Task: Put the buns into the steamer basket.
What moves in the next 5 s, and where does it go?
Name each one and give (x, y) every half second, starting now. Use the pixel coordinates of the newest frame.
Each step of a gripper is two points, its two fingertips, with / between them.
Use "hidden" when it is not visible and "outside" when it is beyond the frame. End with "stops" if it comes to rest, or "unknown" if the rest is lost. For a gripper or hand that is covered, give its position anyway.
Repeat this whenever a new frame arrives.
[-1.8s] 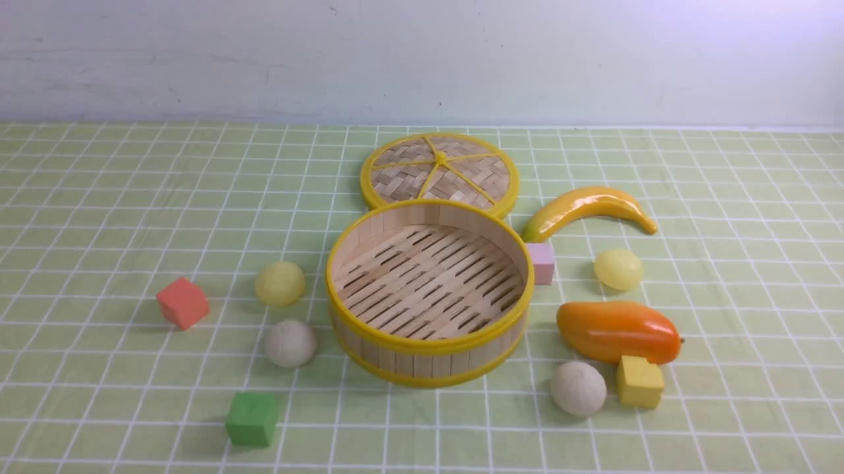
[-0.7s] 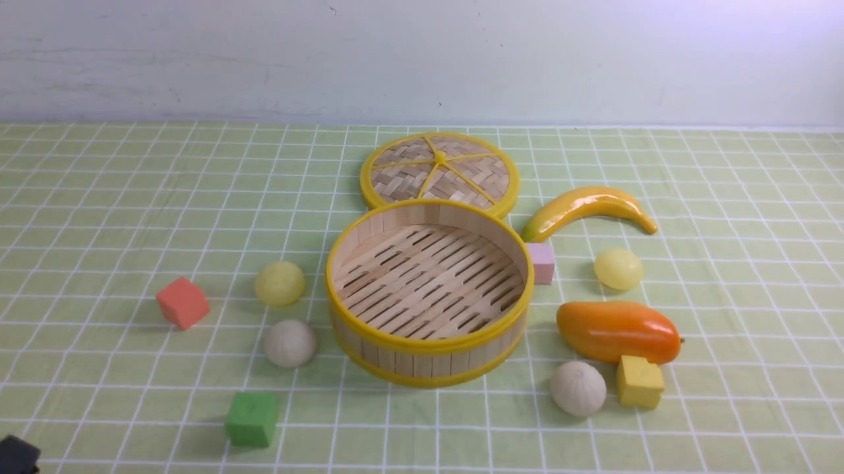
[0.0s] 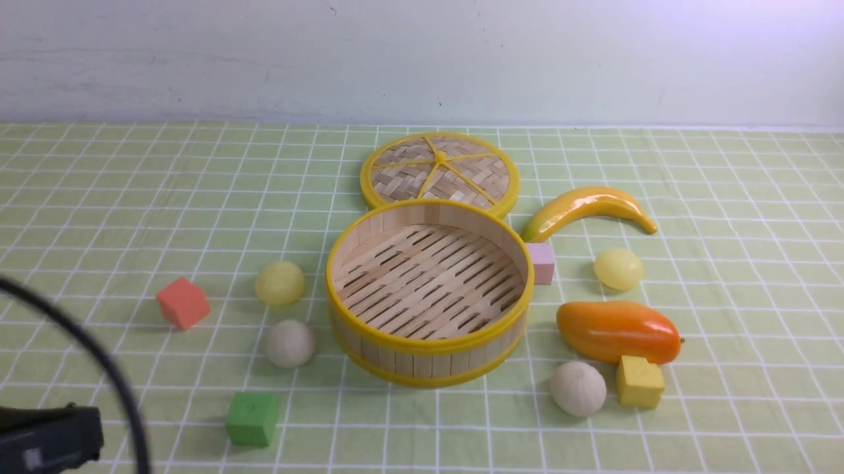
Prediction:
white bun: (290, 342) (290, 342) (290, 342) (290, 342) (288, 342) (287, 320) (369, 304) (392, 307) stops
yellow bun: (280, 283) (280, 283) (280, 283) (280, 283) (280, 283) (280, 283) (280, 283) (280, 283) (280, 283) (280, 284) (292, 261)
robot's left gripper: (77, 425)/(77, 425) (240, 390)/(241, 390) (281, 319)/(297, 320) (269, 326)/(301, 328) (280, 328)/(310, 332) (284, 316)/(284, 316) (394, 275)/(395, 275) (368, 250)/(417, 261) (262, 260)/(280, 262) (267, 262)/(297, 266) (280, 273)/(282, 273)

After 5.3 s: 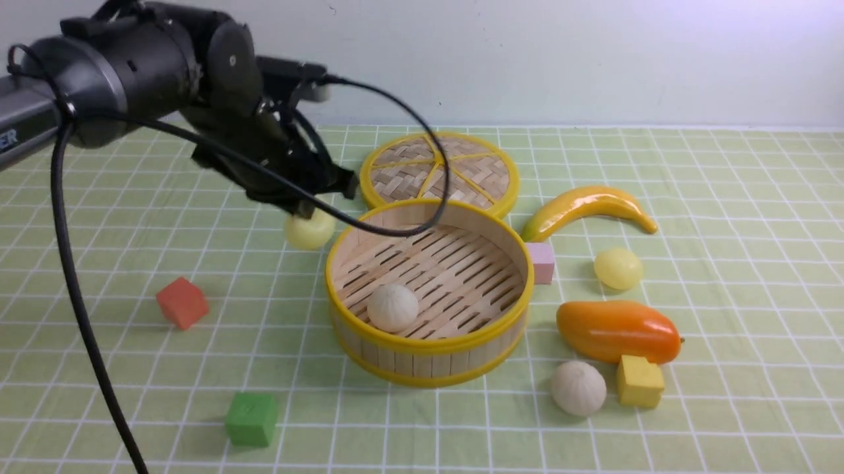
yellow bun: (310, 226) (353, 251) (372, 260) stops
white bun: (578, 388) (578, 388) (578, 388) (578, 388) (578, 388) (578, 388) (578, 388) (577, 388) (571, 374) (544, 322) (479, 297)
robot's left gripper: (311, 209)/(311, 209) (369, 252)/(381, 256) (327, 156)/(366, 161) (202, 254)/(202, 254) (115, 424)/(115, 424) (124, 447)/(124, 447) stops
robot's right gripper: outside outside outside outside outside outside (694, 398)/(696, 398) (573, 372)/(600, 365) (559, 370)/(572, 366) (521, 269)/(523, 268) (467, 284)/(483, 282)

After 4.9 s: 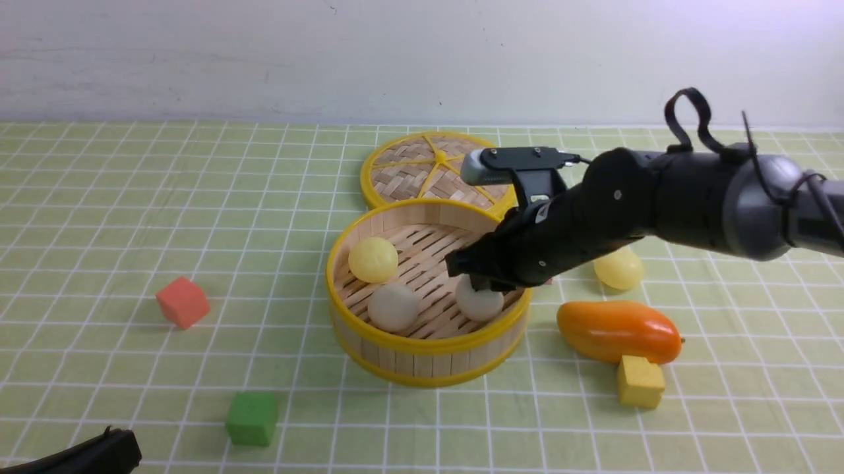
yellow bun: (618, 269) (618, 269) (618, 269) (618, 269) (620, 270) (551, 184) (439, 255) (431, 255) stops
robot's right gripper: (471, 280)/(480, 278) (495, 218)/(537, 206) (625, 247)/(647, 248) (607, 255)/(630, 256) (620, 255)/(620, 255) (549, 167)/(550, 166) (433, 238)/(443, 236) (461, 199)/(496, 190) (669, 235)/(669, 235) (771, 239)/(771, 239) outside

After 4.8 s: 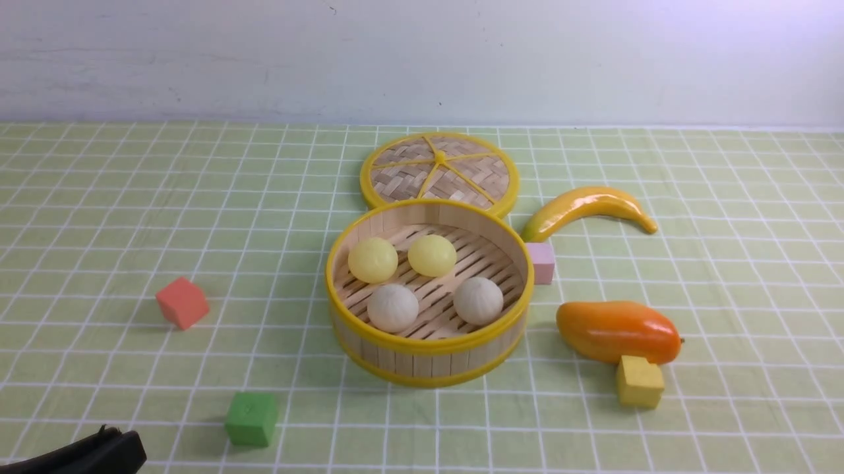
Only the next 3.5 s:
robot's left gripper: (117, 446)/(133, 450) (116, 446)/(134, 450) (116, 446)/(134, 451) (116, 446)/(134, 451) outside outside stops

